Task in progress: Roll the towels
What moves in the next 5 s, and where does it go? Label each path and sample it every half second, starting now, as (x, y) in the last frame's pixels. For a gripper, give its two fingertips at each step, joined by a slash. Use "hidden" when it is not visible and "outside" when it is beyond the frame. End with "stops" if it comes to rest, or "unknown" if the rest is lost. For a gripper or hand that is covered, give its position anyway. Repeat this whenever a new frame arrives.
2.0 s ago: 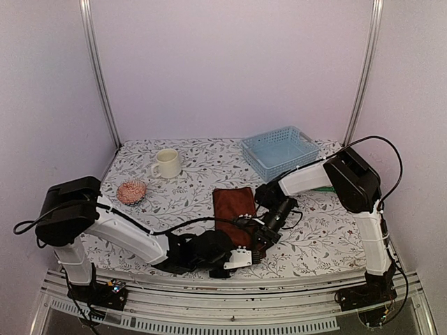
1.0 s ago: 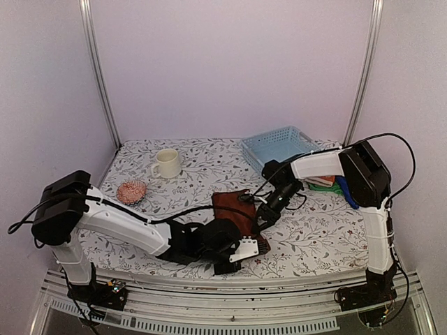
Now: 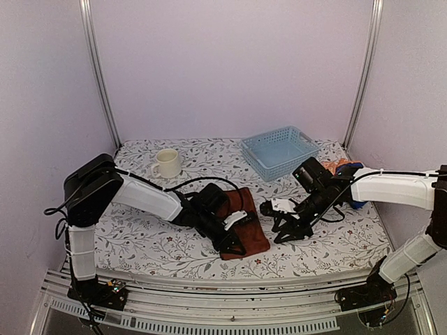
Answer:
dark red towel: (240, 223) (240, 223) (240, 223) (239, 228) (238, 226) (237, 225) (237, 225) (240, 226) (245, 229) stops
robot's left gripper: (244, 252)/(244, 252) (244, 251)/(244, 251) (243, 250)/(244, 251) (219, 240)/(223, 244) (220, 239)/(226, 254) (240, 247)/(243, 260) (241, 251)/(241, 253) (246, 257)/(246, 259) (249, 253)/(250, 254) stops
robot's right gripper: (275, 241)/(274, 230) (257, 257)/(255, 245) (254, 254)/(253, 248) (254, 258)/(253, 256) (253, 250)/(253, 250) (254, 250)/(254, 250) (253, 250)/(254, 250) (265, 210)/(263, 204) (277, 226)/(274, 214) (261, 253)/(257, 241) (255, 254)/(253, 245)

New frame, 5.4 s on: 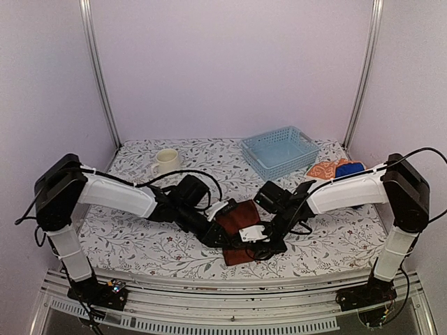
robot's left gripper: (227, 242)/(232, 245) (214, 239)/(219, 248) (243, 247)/(246, 264) (243, 251)/(243, 259) (243, 254)/(243, 257) (244, 250)/(245, 252) (245, 248)/(246, 249) (244, 248)/(245, 248) (241, 245)/(244, 247) (216, 230)/(223, 236) (209, 227)/(218, 239)
robot's right gripper: (255, 257)/(254, 254) (253, 254)/(253, 254) (252, 253)/(253, 254) (252, 253)/(252, 253) (263, 213)/(261, 210) (279, 207)/(277, 198) (273, 246)/(270, 235) (258, 251)/(255, 238) (254, 252)/(251, 241) (249, 251)/(247, 246) (250, 257)/(249, 254)

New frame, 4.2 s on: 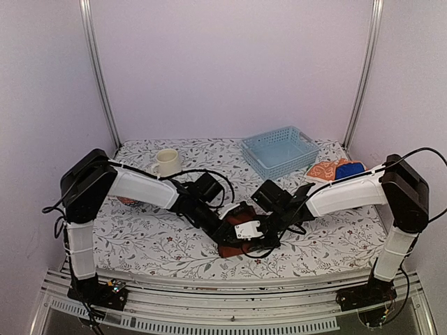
dark red towel: (242, 232) (241, 236) (240, 239) (239, 242) (239, 242) (240, 242) (240, 243) (242, 242) (245, 242) (250, 245) (250, 244)
robot's left gripper: (234, 242)/(239, 245) (203, 221)/(211, 229) (207, 233)/(215, 246) (228, 251)/(233, 267) (235, 249)/(237, 265) (237, 254)/(237, 261) (237, 255)/(238, 261) (239, 257)/(240, 262) (242, 255)/(243, 259) (248, 252)/(249, 255) (248, 252)/(249, 253)
robot's right gripper: (251, 250)/(249, 243) (248, 257)/(247, 253) (249, 257)/(249, 256) (248, 257)/(249, 256) (248, 257)/(249, 256) (248, 250)/(248, 248) (244, 244)/(245, 241) (245, 241)/(247, 239) (259, 201)/(260, 197) (283, 174)/(290, 151) (276, 220)/(273, 201)

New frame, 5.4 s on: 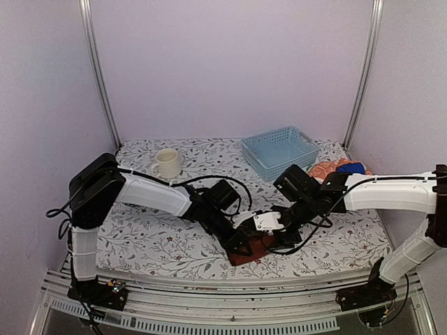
robot's left gripper: (247, 251)/(249, 254) (247, 251)/(249, 254) (229, 238)/(239, 249) (199, 203)/(218, 217) (174, 173)/(194, 182) (218, 224)/(228, 245) (241, 242)/(244, 260) (240, 242)/(242, 257) (243, 250)/(243, 258) (250, 253)/(252, 258) (251, 253)/(253, 255)
robot's right gripper: (265, 251)/(260, 231) (258, 258)/(253, 242) (252, 254)/(251, 248) (252, 255)/(251, 251) (251, 249)/(250, 247) (250, 249)/(250, 248) (250, 249)/(250, 248) (250, 249)/(250, 248) (262, 217)/(261, 211) (296, 204)/(294, 190) (286, 250)/(281, 232)

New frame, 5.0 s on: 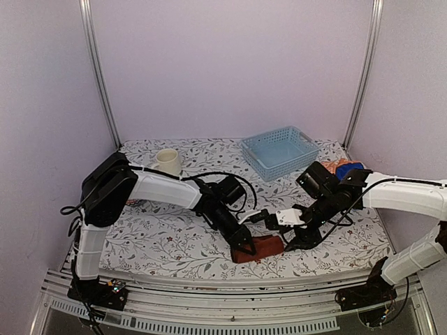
robot's left gripper: (251, 253)/(253, 255) (250, 252)/(252, 254) (231, 246)/(239, 254) (205, 238)/(213, 251) (231, 247)/(236, 268) (241, 243)/(242, 265) (240, 244)/(240, 262) (241, 248)/(241, 262) (240, 251)/(241, 264) (240, 250)/(242, 260) (241, 248)/(243, 255)
robot's right gripper: (286, 250)/(281, 232) (263, 256)/(259, 240) (258, 254)/(256, 248) (257, 251)/(256, 246) (257, 251)/(256, 248) (259, 254)/(258, 252) (259, 254)/(258, 252) (269, 236)/(266, 229) (291, 169)/(299, 148) (294, 179)/(299, 162) (285, 241)/(281, 224)

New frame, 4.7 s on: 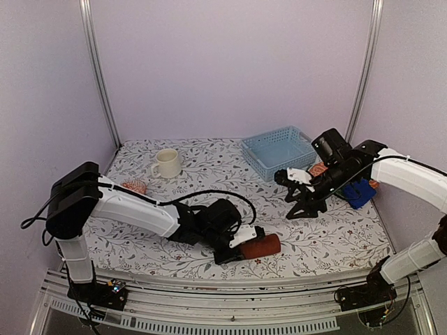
dark red towel: (256, 248) (254, 246) (252, 246) (251, 248) (251, 248) (250, 248) (250, 248) (253, 222) (259, 177) (268, 140) (268, 148)
robot's left gripper: (240, 250)/(242, 258) (241, 248)/(243, 253) (239, 249)/(241, 252) (237, 250)/(239, 252) (237, 249)/(239, 251) (237, 249)/(238, 251) (234, 246)/(238, 250) (202, 190)/(212, 196) (186, 180)/(197, 187) stops
robot's right gripper: (288, 216)/(287, 200) (277, 247)/(273, 230) (263, 251)/(258, 232) (256, 254)/(250, 234) (248, 247)/(243, 226) (249, 254)/(243, 236) (246, 250)/(244, 241) (258, 240)/(257, 232) (255, 179)/(257, 172) (267, 136)/(271, 132) (265, 152)/(270, 149)

